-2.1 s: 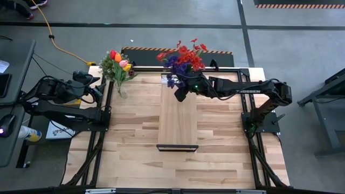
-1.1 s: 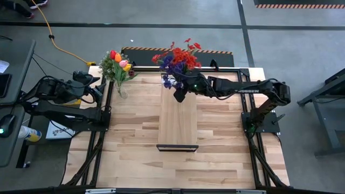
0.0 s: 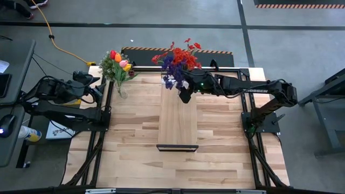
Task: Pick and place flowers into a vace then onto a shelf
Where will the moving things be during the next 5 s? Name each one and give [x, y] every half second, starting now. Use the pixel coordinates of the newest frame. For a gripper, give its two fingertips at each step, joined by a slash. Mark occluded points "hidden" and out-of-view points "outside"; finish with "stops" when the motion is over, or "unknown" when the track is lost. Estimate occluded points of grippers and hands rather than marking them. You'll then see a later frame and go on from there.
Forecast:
robot's left gripper: [100, 78]/[106, 84] [100, 78]/[106, 84] [103, 81]/[108, 87] [106, 90]/[111, 95] [113, 97]/[119, 100] [114, 94]/[120, 97] [113, 95]/[122, 99] [114, 91]/[122, 95] [115, 93]/[125, 97] [114, 91]/[126, 96] [112, 93]/[124, 96]
robot's right gripper: [175, 86]/[181, 79] [179, 90]/[184, 82] [183, 94]/[188, 87] [187, 109]/[191, 104] [190, 115]/[193, 108] [191, 106]/[194, 100] stops

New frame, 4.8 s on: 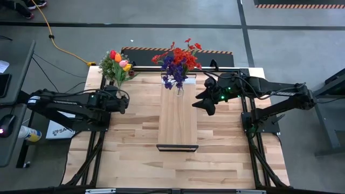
glass vase with multicolored tulips: [121, 73] [121, 73] [121, 73] [121, 73] [121, 73] [120, 74] [121, 74] [124, 74] [123, 74] [117, 72] [110, 70]
robot's left gripper: [113, 91]/[125, 95] [114, 92]/[126, 95] [113, 90]/[125, 92] [112, 87]/[125, 90] [115, 88]/[128, 91] [109, 86]/[122, 85] [113, 85]/[125, 85] [117, 85]/[124, 84] [119, 86]/[125, 85] [120, 83]/[125, 83] [121, 82]/[126, 85]

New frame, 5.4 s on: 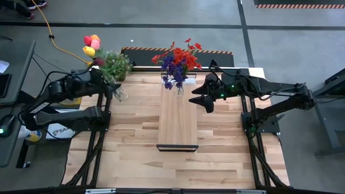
glass vase with multicolored tulips: [105, 68] [106, 68] [115, 72] [124, 83] [135, 99] [158, 111] [168, 115] [174, 113] [177, 111] [179, 112] [183, 115]
robot's left gripper: [117, 82]/[121, 84] [117, 84]/[120, 87] [129, 88]/[131, 92] [140, 103]/[140, 109] [151, 114]/[152, 122] [168, 115]/[171, 123] [177, 118]/[181, 125] [180, 115]/[184, 122] [180, 115]/[184, 122] [181, 118]/[185, 125] [180, 118]/[186, 128]
robot's right gripper: [188, 101]/[190, 93] [186, 97]/[188, 89] [186, 96]/[187, 88] [186, 92]/[187, 85] [200, 81]/[200, 71] [209, 81]/[207, 70] [211, 89]/[207, 78] stops

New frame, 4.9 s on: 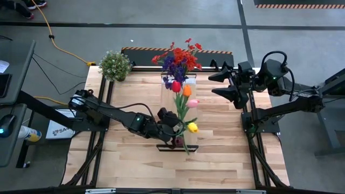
glass vase with multicolored tulips: [183, 115] [183, 115] [183, 115] [181, 113] [181, 113] [179, 110] [178, 109] [177, 108] [177, 107] [176, 106] [175, 105]
robot's left gripper: [180, 119]/[186, 129] [180, 118]/[186, 128] [179, 117]/[185, 128] [176, 114]/[183, 126] [173, 115]/[181, 128] [168, 112]/[177, 125] [168, 112]/[176, 125] [166, 108]/[175, 120] [166, 108]/[175, 120] [164, 105]/[174, 117] [163, 104]/[172, 116]
robot's right gripper: [211, 90]/[207, 79] [212, 93]/[207, 81] [213, 96]/[207, 84] [216, 95]/[209, 83] [225, 93]/[217, 81] stops

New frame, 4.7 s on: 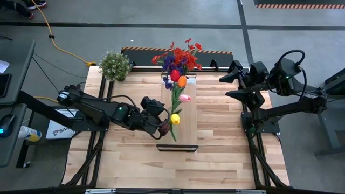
robot's left gripper: [164, 105]/[173, 117] [162, 103]/[171, 116] [160, 104]/[169, 116] [156, 105]/[164, 118] [144, 100]/[152, 113] [125, 89]/[134, 101] [110, 84]/[118, 95] [107, 88]/[113, 98] [113, 93]/[116, 101] [123, 102]/[124, 112] [128, 105]/[130, 115]
robot's right gripper: [225, 93]/[218, 81] [225, 93]/[218, 81] [225, 93]/[218, 81] [225, 93]/[218, 80] [237, 91]/[229, 78] [252, 95]/[244, 81] [272, 98]/[263, 85] [283, 97]/[275, 86] [287, 101]/[279, 89] [277, 118]/[267, 106] [254, 121]/[244, 111]

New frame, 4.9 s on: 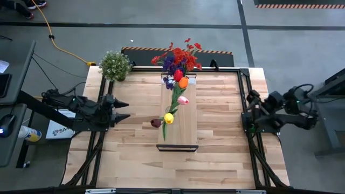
robot's left gripper: [128, 105]/[129, 116] [130, 103]/[133, 113] [131, 101]/[135, 110] [131, 100]/[135, 110] [132, 100]/[137, 110] [132, 100]/[137, 109] [131, 98]/[137, 107] [130, 97]/[137, 105] [129, 96]/[134, 105] stops
robot's right gripper: [257, 121]/[248, 111] [245, 122]/[236, 112] [239, 120]/[232, 109] [239, 120]/[232, 109] [239, 119]/[232, 109] [229, 116]/[224, 107] [223, 115]/[219, 105] [223, 117]/[220, 107] stops

